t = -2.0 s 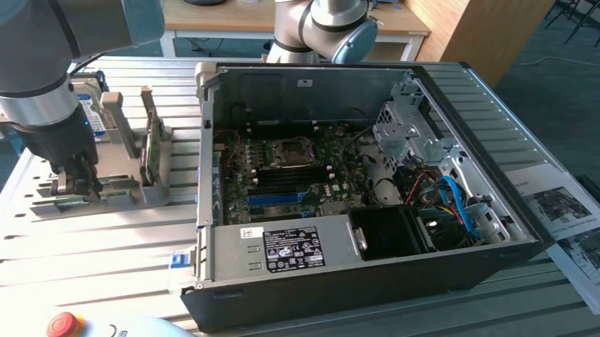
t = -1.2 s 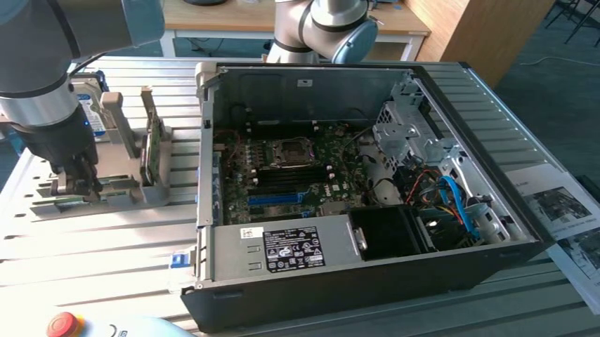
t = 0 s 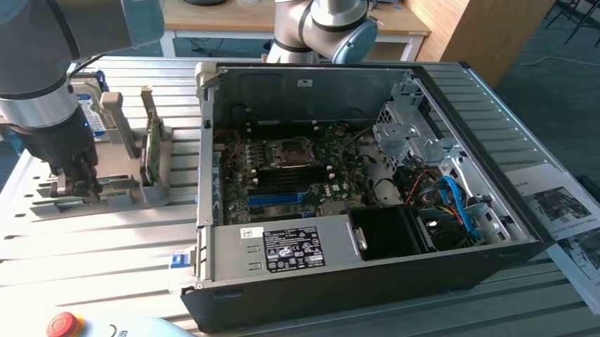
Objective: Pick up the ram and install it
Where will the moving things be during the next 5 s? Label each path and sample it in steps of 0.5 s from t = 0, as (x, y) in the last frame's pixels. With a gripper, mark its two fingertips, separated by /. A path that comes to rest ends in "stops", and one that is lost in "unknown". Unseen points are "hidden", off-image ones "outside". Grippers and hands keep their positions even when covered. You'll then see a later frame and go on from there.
gripper: (95, 193)/(93, 200) (95, 193)/(93, 200) (95, 193)/(93, 200) (94, 195)/(94, 198) (94, 196)/(94, 197) (94, 196)/(94, 197) (94, 195)/(93, 196) (93, 194)/(92, 194) (91, 192)/(91, 193) stops

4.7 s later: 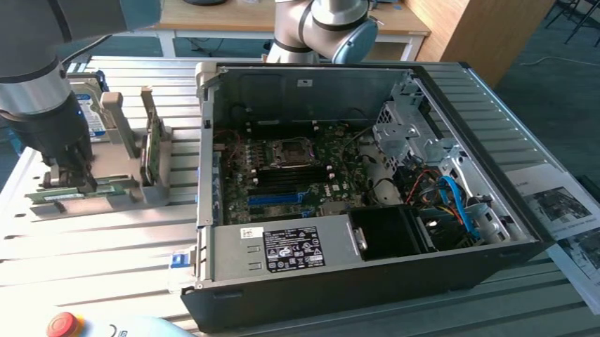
green RAM stick: (75, 193) (74, 191) (71, 188) (68, 184) (66, 180) (61, 174) (57, 168) (52, 162) (48, 154) (43, 147) (38, 140)
gripper: (89, 189)/(89, 190) (88, 187)/(88, 188) (86, 184)/(86, 185) (84, 180)/(83, 181) (80, 175)/(80, 176) (77, 170)/(77, 171) (74, 165)/(74, 166) (70, 159)/(70, 160) (66, 152)/(66, 153) (62, 145)/(62, 145) (57, 137)/(57, 138)

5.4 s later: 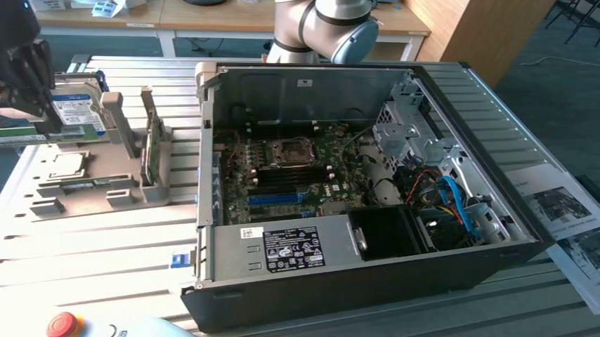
green RAM stick: (35, 134) (32, 129) (29, 125) (26, 120) (23, 116) (24, 115) (27, 116) (28, 115) (26, 113) (24, 111) (31, 111)
gripper: (53, 130)/(53, 131) (48, 122)/(48, 123) (44, 115)/(44, 116) (42, 112)/(41, 113) (41, 112)/(41, 112) (43, 112)/(43, 113) (48, 113)/(48, 114) (48, 113)/(48, 113) (45, 108)/(45, 109) (45, 107)/(44, 108) (50, 107)/(49, 108)

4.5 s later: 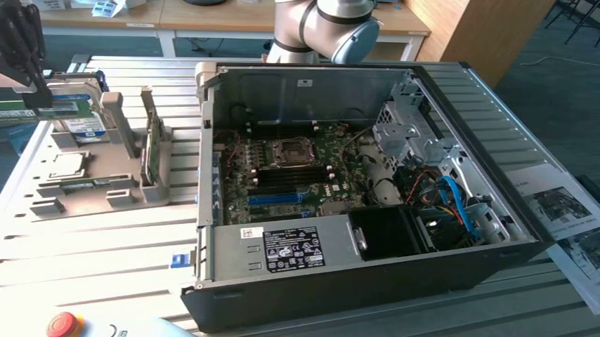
green RAM stick: (24, 111) (31, 111) (40, 111) (50, 112) (61, 113) (72, 113) (79, 113) (85, 113) (92, 113) stops
gripper: (45, 107)/(44, 108) (50, 107)/(49, 108) (59, 108)/(59, 109) (69, 108)/(69, 109) (80, 109)/(80, 110) (92, 110)/(91, 111) (104, 110)/(104, 111) (115, 111)/(114, 112) stops

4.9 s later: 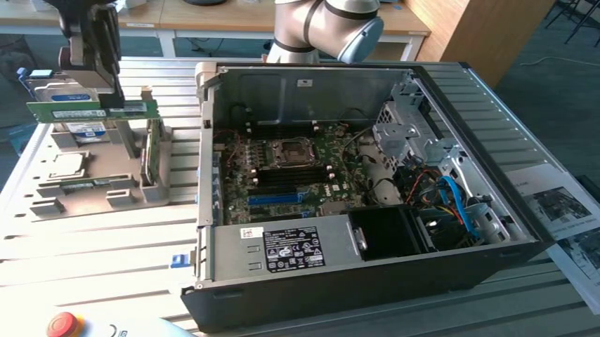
green RAM stick: (94, 111) (102, 111) (114, 111) (131, 111) (150, 111) (167, 112) (183, 112) (198, 113) (213, 113) (228, 113) (242, 114)
gripper: (113, 107)/(113, 108) (118, 107)/(117, 108) (131, 107)/(131, 108) (148, 107)/(148, 108) (166, 107)/(165, 108) (182, 108)/(182, 109) (198, 108)/(198, 109) (214, 108)/(214, 109) (228, 108)/(228, 109) (242, 108)/(243, 109) (256, 108)/(257, 109)

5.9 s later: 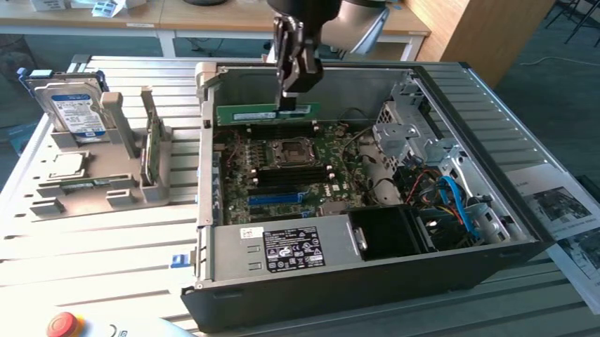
green RAM stick: (268, 114) (281, 114) (296, 115) (308, 115) stops
gripper: (282, 109)/(282, 110) (297, 109)/(297, 110) (311, 109)/(312, 110) (324, 110)/(324, 111) stops

